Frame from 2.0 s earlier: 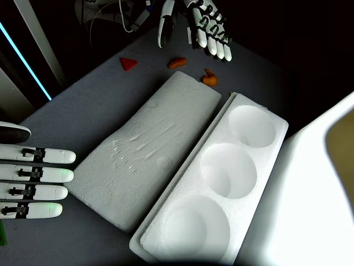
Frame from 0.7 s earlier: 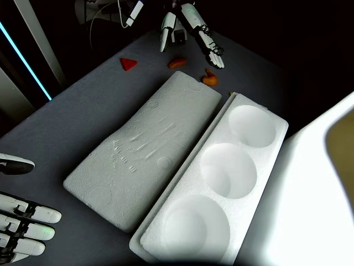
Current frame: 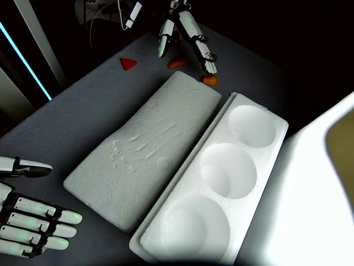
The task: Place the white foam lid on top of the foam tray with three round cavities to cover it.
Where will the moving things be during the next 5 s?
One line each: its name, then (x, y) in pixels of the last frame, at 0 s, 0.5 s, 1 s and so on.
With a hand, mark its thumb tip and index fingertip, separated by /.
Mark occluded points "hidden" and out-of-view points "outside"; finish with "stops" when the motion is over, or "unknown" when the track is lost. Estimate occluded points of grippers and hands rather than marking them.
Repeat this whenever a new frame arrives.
white foam lid: (144, 152) (144, 152) (145, 152) (144, 152) (140, 147) (138, 139) (161, 152) (205, 165) (209, 171) (213, 176) (218, 177)
left robot hand: (52, 168)/(82, 218) (61, 175)/(91, 222) (67, 176)/(100, 220) (68, 176)/(101, 219) (58, 166)/(88, 214) (39, 151)/(66, 209) (52, 165)/(90, 237) (101, 198)/(141, 264) (112, 211)/(147, 265) (123, 221)/(156, 265) (131, 222)/(161, 265)
right robot hand: (160, 57)/(211, 73) (161, 64)/(212, 79) (163, 70)/(211, 84) (164, 72)/(210, 85) (163, 60)/(211, 71) (163, 40)/(216, 45) (184, 46)/(248, 38) (206, 54)/(276, 42) (213, 69)/(280, 63) (219, 78)/(283, 78) (220, 80)/(281, 79)

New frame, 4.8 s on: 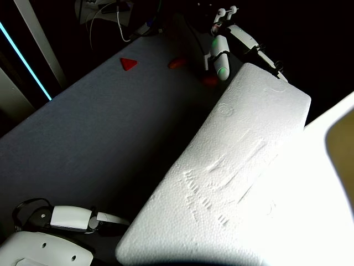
white foam lid: (219, 178) (216, 176) (213, 175) (211, 174) (210, 174) (212, 175) (216, 177) (219, 177) stops
left robot hand: (131, 224)/(161, 265) (130, 219)/(161, 265) (120, 214)/(154, 265) (107, 218)/(141, 265) (100, 216)/(135, 265) (100, 213)/(133, 265) (104, 215)/(135, 265) (108, 212)/(142, 265) (112, 209)/(146, 265) (108, 209)/(144, 265) (96, 212)/(131, 265)
right robot hand: (223, 80)/(288, 83) (216, 81)/(271, 75) (211, 84)/(260, 71) (212, 81)/(259, 70) (209, 74)/(266, 71) (208, 69)/(274, 75) (212, 72)/(277, 77) (215, 76)/(278, 78) (217, 79)/(277, 79) (214, 82)/(267, 75) (212, 79)/(261, 71)

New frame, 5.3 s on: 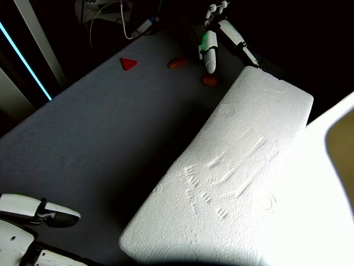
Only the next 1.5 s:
left robot hand: (80, 216)/(113, 265) (40, 179)/(77, 224) (44, 149)/(87, 179) (48, 125)/(95, 143)
right robot hand: (211, 73)/(260, 69) (185, 54)/(237, 64) (159, 51)/(207, 69) (139, 48)/(183, 73)

